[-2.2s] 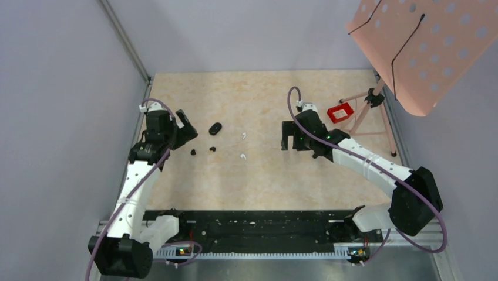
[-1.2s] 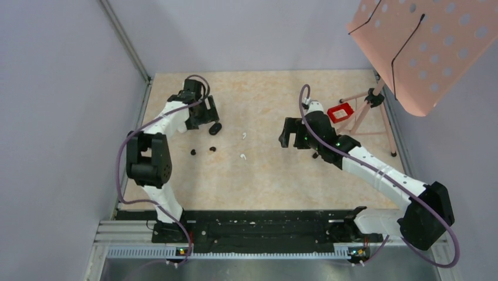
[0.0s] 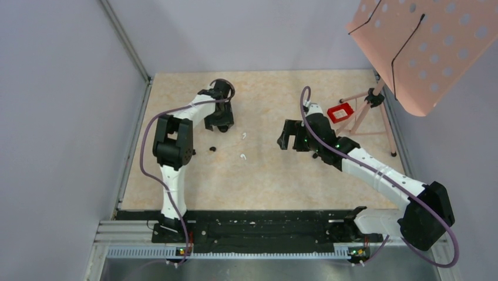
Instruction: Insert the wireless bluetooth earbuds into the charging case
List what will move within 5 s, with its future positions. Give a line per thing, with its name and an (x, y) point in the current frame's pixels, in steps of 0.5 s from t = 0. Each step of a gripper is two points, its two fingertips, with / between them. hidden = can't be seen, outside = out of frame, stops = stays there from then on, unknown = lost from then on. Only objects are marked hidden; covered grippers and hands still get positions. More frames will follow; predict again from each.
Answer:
black charging case: (223, 127) (225, 128) (233, 133) (244, 136) (246, 139) (246, 139) (247, 140) (254, 140) (263, 136) stops
robot's left gripper: (213, 130)/(228, 128) (219, 127)/(226, 126) (233, 127)/(242, 125) (240, 135)/(248, 131) (241, 139)/(249, 134) (243, 140)/(251, 135) (239, 144)/(257, 132) (232, 131)/(251, 119) (242, 140)/(254, 132) (255, 133)/(261, 129) (259, 131)/(261, 129)
robot's right gripper: (278, 141)/(299, 141) (279, 143)/(300, 144) (271, 142)/(289, 142) (258, 144)/(269, 144) (250, 143)/(260, 143) (246, 139)/(252, 139) (247, 139)/(247, 139) (260, 141)/(262, 142) (265, 136)/(265, 137) stops

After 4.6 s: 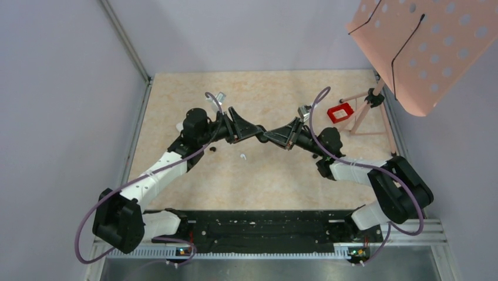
black charging case: (261, 134) (261, 134) (261, 134) (262, 133) (262, 132) (262, 132) (262, 132) (262, 134) (260, 139) (259, 141) (259, 143)
robot's left gripper: (256, 133)/(261, 129) (259, 131)/(261, 129) (258, 133)/(260, 131) (257, 132)/(260, 130) (256, 133)/(260, 130) (258, 133)/(262, 129) (259, 132)/(261, 130) (258, 133)/(260, 131) (257, 138)/(259, 137) (256, 137)/(258, 136) (255, 142)/(258, 140)

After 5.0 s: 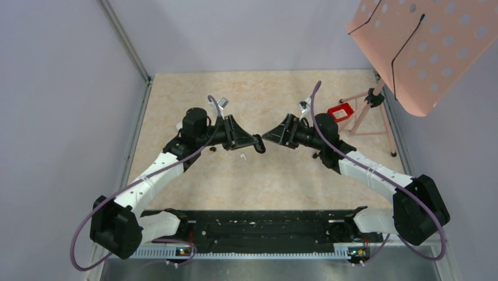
black charging case: (259, 144) (261, 146) (261, 147) (262, 147) (263, 146) (267, 141) (269, 141) (272, 141) stops
robot's left gripper: (256, 142)/(258, 140) (258, 144)/(259, 143) (259, 145)/(260, 144) (260, 144)/(261, 143) (258, 144)/(262, 142) (251, 139)/(261, 137) (232, 136)/(245, 131) (206, 158)/(215, 152) (206, 156)/(215, 151) (206, 152)/(215, 147) (218, 151)/(225, 147)
robot's right gripper: (262, 136)/(271, 139) (265, 138)/(272, 139) (264, 146)/(268, 145) (262, 145)/(263, 145) (263, 146)/(263, 146) (268, 139)/(268, 140) (271, 141)/(272, 141) (273, 141)/(274, 142) stops

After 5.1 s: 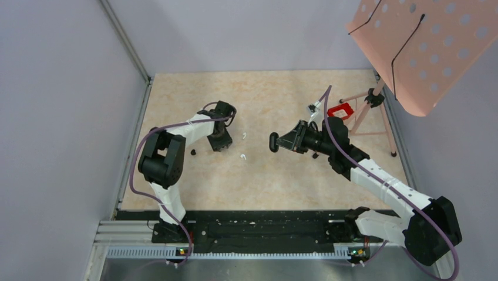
black charging case: (274, 142) (274, 142) (274, 142) (275, 141) (285, 134) stops
black earbud: (220, 148) (219, 148) (218, 147) hidden (257, 154) (259, 157) stops
robot's left gripper: (219, 150)/(226, 147) (215, 149)/(223, 146) (217, 148)/(221, 146) (228, 147)/(233, 145) (255, 153)/(260, 153) (249, 156)/(266, 154) (193, 153)/(208, 145) (185, 162)/(196, 155) (190, 155)/(196, 151) (196, 150)/(199, 149) (247, 140)/(250, 140)
robot's right gripper: (275, 142)/(276, 142) (275, 142)/(276, 142) (275, 142)/(276, 142) (276, 141)/(277, 142) (287, 132)/(288, 133) stops

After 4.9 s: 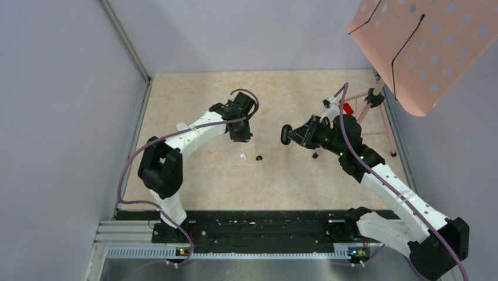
black charging case: (286, 134) (289, 135) (279, 137) (272, 138) (270, 137) (267, 137) (266, 138) (265, 139) stops
robot's left gripper: (243, 140)/(246, 140) (247, 146)/(259, 144) (231, 125)/(249, 120) (246, 139)/(264, 133) (253, 136)/(268, 131) (252, 142)/(263, 138) (259, 140)/(265, 137) (260, 141)/(263, 139) (261, 139)/(263, 138) (260, 140)/(263, 137) (257, 139)/(259, 137)
robot's right gripper: (288, 133)/(290, 134) (292, 134)/(294, 134) (284, 137)/(286, 138) (273, 133)/(275, 134) (272, 134)/(274, 134) (271, 135)/(272, 135) (267, 138)/(269, 138) stops

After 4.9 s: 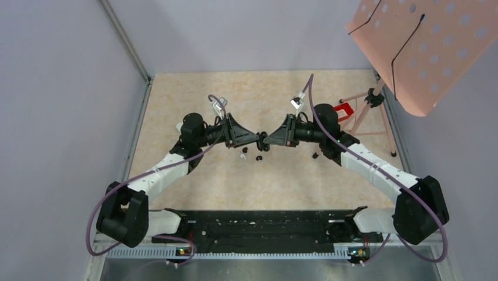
robot's left gripper: (257, 139)/(259, 137) (257, 140)/(259, 139) (259, 141)/(261, 140) (259, 143)/(262, 140) (260, 139)/(269, 137) (257, 143)/(266, 142) (250, 143)/(263, 143) (252, 144)/(260, 143) stops

